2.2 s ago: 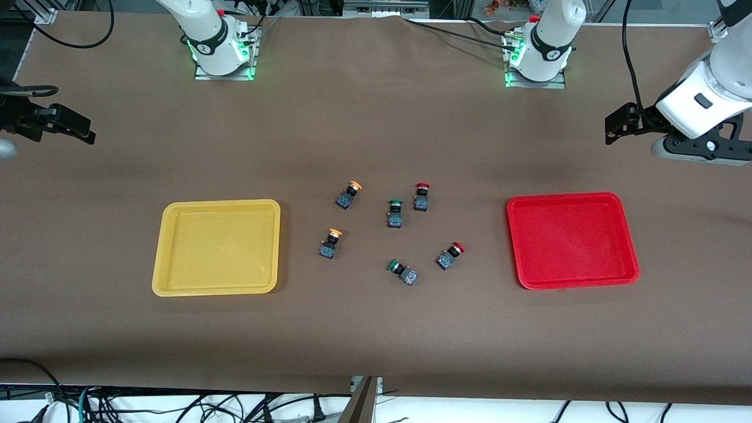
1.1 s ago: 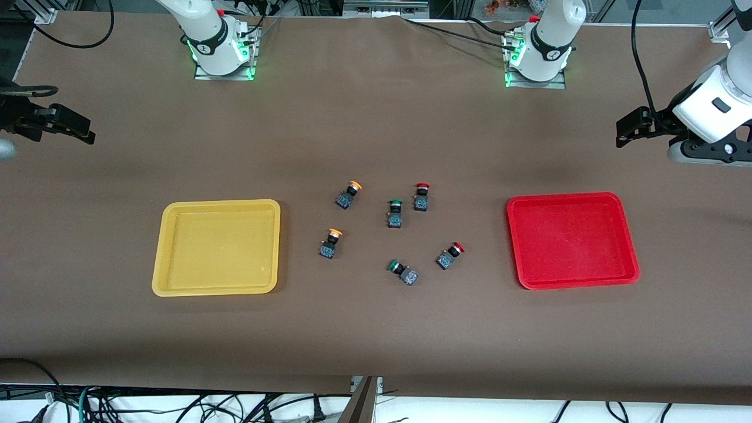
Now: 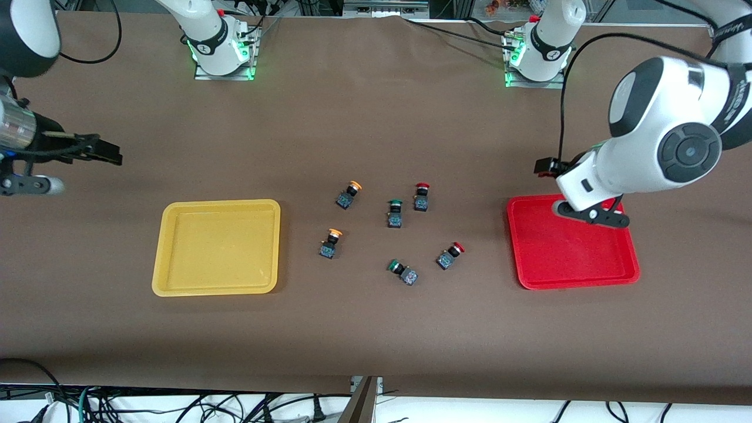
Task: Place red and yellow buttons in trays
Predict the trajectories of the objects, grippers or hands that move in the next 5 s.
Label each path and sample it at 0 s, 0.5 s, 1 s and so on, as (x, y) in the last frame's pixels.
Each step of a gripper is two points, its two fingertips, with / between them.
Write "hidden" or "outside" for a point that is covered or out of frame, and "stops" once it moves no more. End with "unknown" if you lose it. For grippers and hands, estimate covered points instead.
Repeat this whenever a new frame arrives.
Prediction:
yellow push button: (349, 195) (349, 195) (349, 195) (349, 195) hidden hidden hidden hidden (343, 195) (275, 205) (210, 218)
robot's left gripper: (543, 171)/(582, 180) (478, 210)/(514, 224) (437, 233)/(468, 248) (426, 246)/(452, 265) (436, 249)/(459, 269) (441, 254)/(451, 263) (458, 242)/(469, 251) (519, 227)/(532, 235) (543, 235)/(554, 244) (538, 235)/(548, 245) (533, 229)/(556, 252)
robot's right gripper: (73, 159)/(118, 161) (153, 199)/(192, 203) (217, 214)/(252, 223) (261, 220)/(292, 233) (309, 211)/(337, 227) (333, 196)/(359, 212) (333, 194)/(358, 210) (340, 194)/(356, 204) (336, 196)/(348, 202) (263, 207)/(277, 211) (201, 220)/(216, 222)

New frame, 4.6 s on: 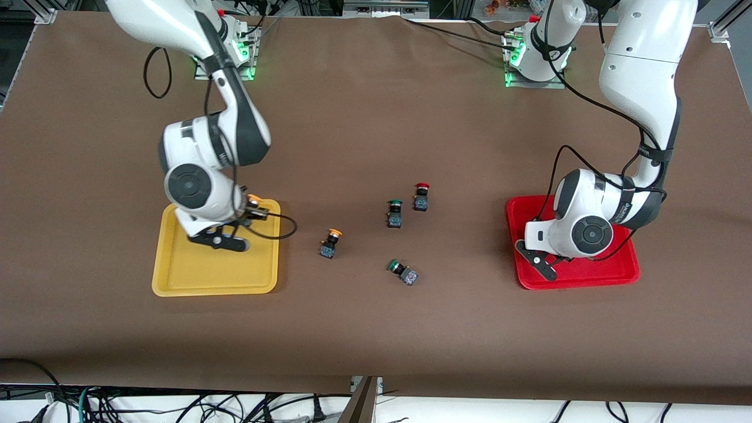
yellow push button: (251, 208) (198, 222) (192, 231) (189, 237) stops
robot's left gripper: (537, 233)/(550, 246) (533, 229)/(556, 252) (491, 213)/(518, 234) (430, 200)/(461, 210) (407, 192)/(437, 199) (408, 193)/(437, 200) (413, 197)/(432, 201) (416, 198)/(429, 201) (452, 201)/(467, 204) (528, 213)/(542, 221) (577, 234)/(589, 245)
robot's right gripper: (241, 212)/(255, 216) (189, 223)/(204, 225) (179, 236)/(193, 237) (178, 240)/(197, 241) (167, 241)/(201, 241) (224, 232)/(257, 239) (286, 228)/(315, 242) (314, 231)/(341, 245) (316, 241)/(342, 254) (323, 246)/(337, 253) (312, 239)/(325, 244)

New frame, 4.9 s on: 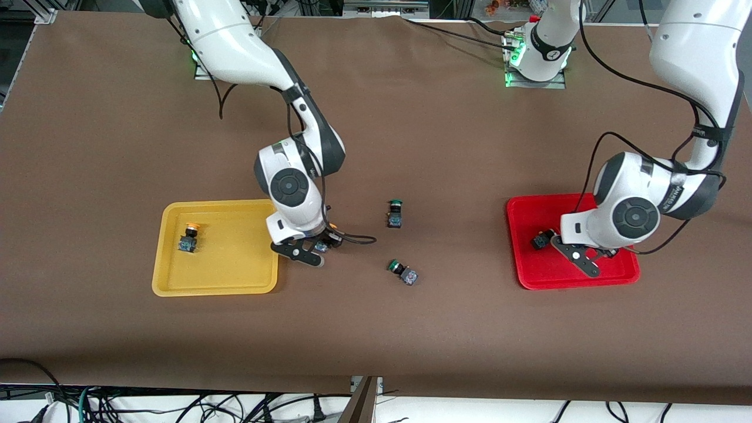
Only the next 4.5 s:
yellow push button: (324, 240) (252, 238) (240, 239) (234, 240) stops
robot's left gripper: (575, 232)/(588, 242) (582, 240)/(593, 251) (578, 235)/(601, 258) (583, 226)/(612, 251) (590, 191)/(627, 210) (596, 170)/(642, 178) (607, 162)/(653, 163) stops
robot's right gripper: (315, 241)/(329, 246) (243, 239)/(258, 239) (224, 239)/(239, 239) (224, 242)/(240, 242) (195, 236)/(228, 236) (159, 215)/(197, 215) (118, 199)/(157, 200) (91, 151)/(136, 148) (59, 116)/(109, 114) (63, 116)/(112, 114)

